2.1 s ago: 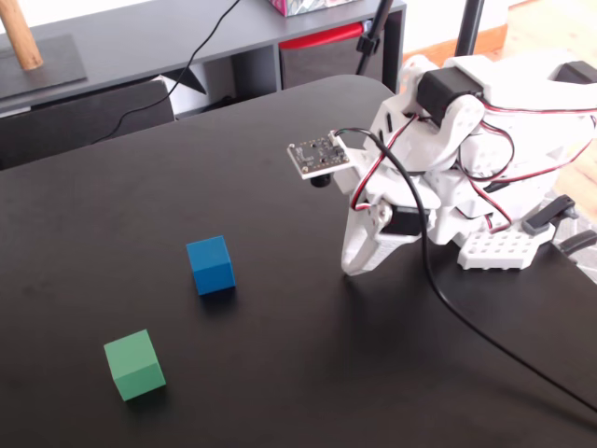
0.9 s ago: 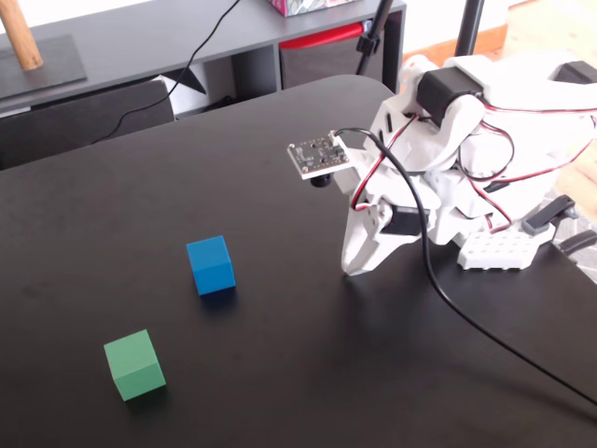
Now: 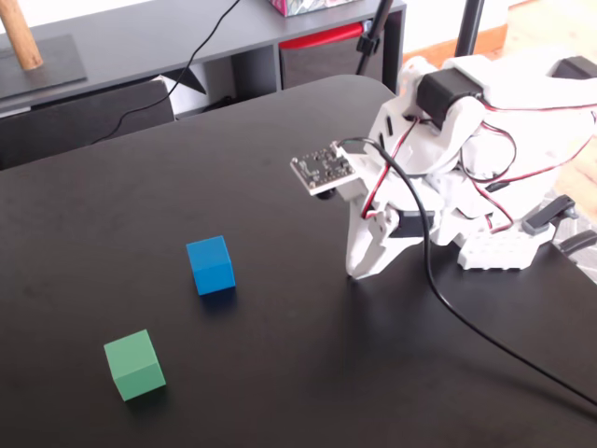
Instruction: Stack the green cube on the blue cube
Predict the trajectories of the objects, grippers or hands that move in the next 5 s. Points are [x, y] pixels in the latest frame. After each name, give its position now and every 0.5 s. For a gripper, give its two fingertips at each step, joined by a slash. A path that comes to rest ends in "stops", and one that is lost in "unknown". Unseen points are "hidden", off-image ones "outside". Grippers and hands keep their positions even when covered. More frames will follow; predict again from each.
green cube: [134, 365] [134, 365] [134, 365] [134, 365] [134, 365] [134, 365] [134, 365] [134, 365] [134, 361] [133, 345] [133, 334]
gripper: [358, 272]/[359, 273] [356, 257]/[356, 257] [295, 267]/[295, 267] [208, 300]/[208, 301] [158, 326]/[158, 326] [149, 327]/[158, 378] [117, 348]/[125, 402] [113, 347]/[119, 394] [100, 350]/[103, 390] [126, 341]/[128, 375] [137, 338]/[138, 359]

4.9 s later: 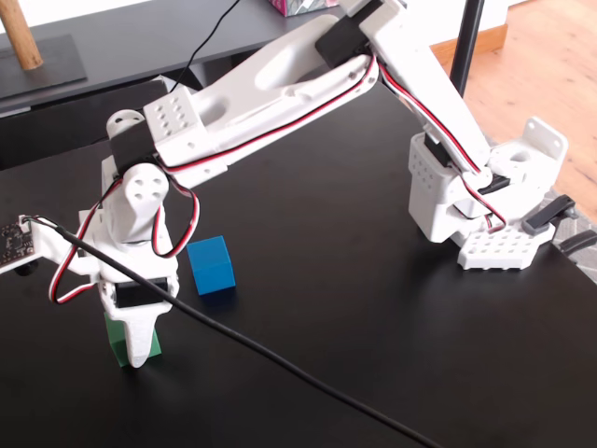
green cube: [132, 334] [138, 313] [155, 252] [182, 208] [198, 213] [194, 224] [203, 234] [200, 237] stops
gripper: [136, 338]/[138, 361] [150, 330]/[150, 351] [157, 248]/[158, 268] [181, 204]/[182, 221] [192, 222]/[192, 239] [190, 234]/[189, 251] [199, 242]/[199, 260] [197, 242]/[197, 260] [193, 244]/[194, 273] [192, 241]/[194, 270] [186, 226]/[185, 264]

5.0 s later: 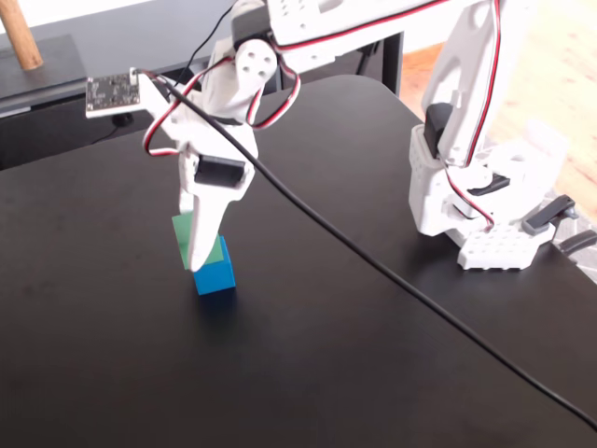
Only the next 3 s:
gripper: [186, 226]/[185, 264] [183, 178]/[180, 214] [228, 153]/[228, 153] [287, 207]/[287, 207] [302, 265]/[302, 265] [319, 274]/[319, 274] [352, 269]/[352, 269]

